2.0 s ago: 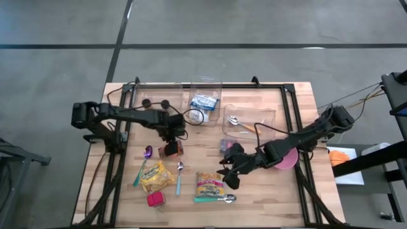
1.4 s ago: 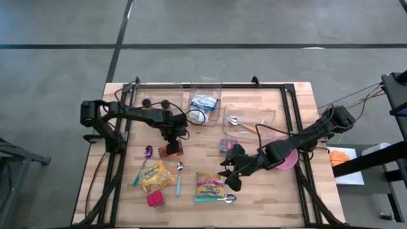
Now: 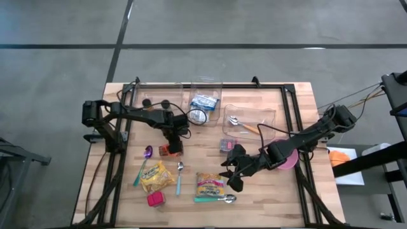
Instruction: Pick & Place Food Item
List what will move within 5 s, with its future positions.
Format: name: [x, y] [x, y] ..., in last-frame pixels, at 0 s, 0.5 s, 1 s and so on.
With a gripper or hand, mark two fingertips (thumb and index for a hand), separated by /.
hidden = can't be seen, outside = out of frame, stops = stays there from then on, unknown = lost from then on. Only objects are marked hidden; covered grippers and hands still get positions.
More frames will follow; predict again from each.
red-orange snack packet: [171, 149] [176, 156] [178, 156] [178, 156] [178, 156] [179, 155] [179, 153] [184, 140] [197, 115] [205, 114] [209, 114]
robot's left gripper: [177, 146]/[177, 146] [178, 148]/[178, 148] [171, 151]/[172, 153] [168, 150]/[173, 161] [169, 147]/[174, 160] [169, 150]/[173, 163] [172, 155]/[173, 157] [178, 150]/[179, 152] [199, 120]/[201, 121] [207, 120]/[209, 122] [208, 122]/[209, 124]
robot's right gripper: [219, 174]/[221, 166] [219, 174]/[221, 166] [219, 174]/[221, 166] [219, 174]/[221, 166] [219, 173]/[221, 164] [219, 173]/[221, 164] [219, 173]/[221, 164] [218, 164]/[221, 157] [218, 128]/[222, 124] [214, 115]/[221, 111] [210, 117]/[217, 114]

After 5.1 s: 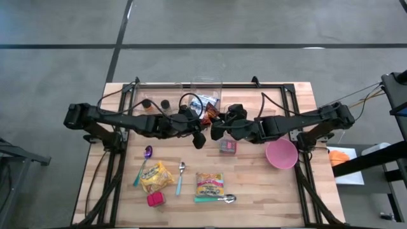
red-orange snack packet: [210, 114] [210, 116] [210, 119] [208, 136] [206, 152] [206, 155] [207, 155] [207, 155] [202, 147] [189, 125] [169, 94]
robot's left gripper: [208, 122]/[210, 124] [209, 122]/[210, 124] [207, 121]/[211, 132] [195, 129]/[194, 143] [200, 140]/[197, 153] [204, 142]/[200, 153] [204, 145]/[204, 148] [204, 146]/[204, 147] [200, 142]/[200, 142] [187, 116]/[187, 116] [167, 93]/[167, 93]
robot's right gripper: [210, 117]/[217, 114] [212, 117]/[212, 117] [214, 118]/[214, 118] [215, 145]/[215, 145] [209, 151]/[209, 150] [208, 152]/[208, 151] [208, 153]/[208, 152] [207, 152]/[207, 152] [206, 150]/[206, 147] [208, 146]/[208, 138] [219, 138]/[220, 129]

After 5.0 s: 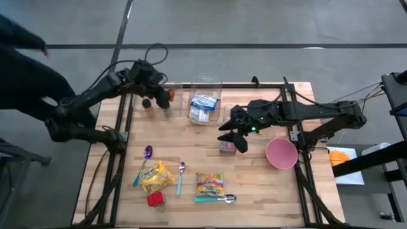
red-orange snack packet: [170, 95] [154, 80] [152, 92] [153, 97] stops
robot's left gripper: [169, 94]/[169, 94] [154, 82]/[154, 82] [152, 89]/[152, 89] [152, 93]/[152, 93] [151, 94]/[151, 94] [149, 92]/[153, 92] [147, 87]/[151, 88] [147, 101]/[150, 103] [150, 139]/[153, 141] [143, 157]/[147, 159] [143, 163]/[147, 165]
robot's right gripper: [218, 138]/[219, 130] [230, 131]/[232, 123] [232, 132]/[234, 123] [232, 132]/[234, 123] [232, 132]/[234, 124] [233, 132]/[235, 124] [233, 132]/[235, 124] [232, 127]/[235, 119] [242, 114]/[245, 108] [242, 118]/[244, 112] [242, 119]/[244, 113]

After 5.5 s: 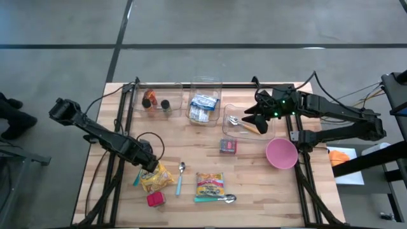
purple spoon with teal handle: [143, 165] [143, 165] [142, 165] [145, 164] [151, 160] [159, 146] [177, 124] [195, 112] [205, 110] [208, 111] [209, 110]
robot's left gripper: [138, 161]/[148, 166] [140, 161]/[147, 165] [143, 162]/[145, 163] [149, 163]/[150, 163] [153, 159]/[153, 159] [160, 144]/[161, 144] [183, 121]/[183, 121] [197, 109]/[197, 109] [207, 108]/[208, 108] stops
robot's right gripper: [242, 120]/[244, 113] [242, 120]/[244, 113] [242, 119]/[244, 113] [242, 119]/[244, 113] [242, 119]/[244, 113] [240, 115]/[242, 110] [231, 116]/[234, 111] [214, 121]/[219, 117] [206, 120]/[211, 115] [205, 119]/[210, 113] [206, 117]/[207, 115]

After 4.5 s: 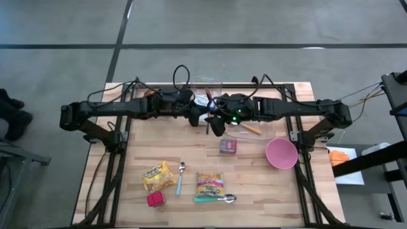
purple spoon with teal handle: [208, 111] [209, 110] [210, 111] [214, 112] [227, 108] [239, 111] [252, 117] [251, 119] [247, 127] stops
robot's left gripper: [210, 109]/[210, 109] [210, 110]/[210, 110] [210, 108]/[210, 109] [209, 108]/[210, 110] [208, 116]/[209, 117] [193, 111]/[194, 112] [185, 111]/[186, 112] stops
robot's right gripper: [205, 119]/[210, 113] [206, 117]/[207, 115] [207, 118]/[207, 118] [209, 122]/[209, 122] [217, 116]/[217, 116] [245, 113]/[245, 113] [252, 123]/[253, 123] [253, 125]/[253, 125] [250, 130]/[250, 130] stops

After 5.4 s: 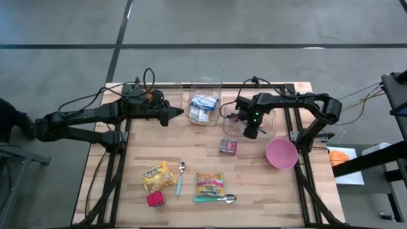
hand on the right: outside outside outside outside outside [20, 57]/[30, 60] [37, 74]/[46, 75] [47, 154]/[54, 153] outside outside outside
robot's left gripper: [183, 111]/[184, 112] [183, 111]/[184, 111] [183, 111]/[184, 111] [183, 111]/[184, 111] [183, 111]/[184, 111] [183, 111]/[184, 111] [183, 111]/[184, 112] [183, 113]/[184, 114] [187, 121]/[187, 122] [190, 122]/[190, 124] [192, 124]/[192, 125]
robot's right gripper: [251, 129]/[251, 129] [251, 128]/[251, 128] [251, 129]/[251, 129] [251, 129]/[251, 129] [252, 131]/[252, 129] [251, 132]/[252, 128] [250, 131]/[253, 124] [252, 126]/[253, 122] [251, 132]/[253, 128] [251, 145]/[252, 140] [249, 148]/[249, 148]

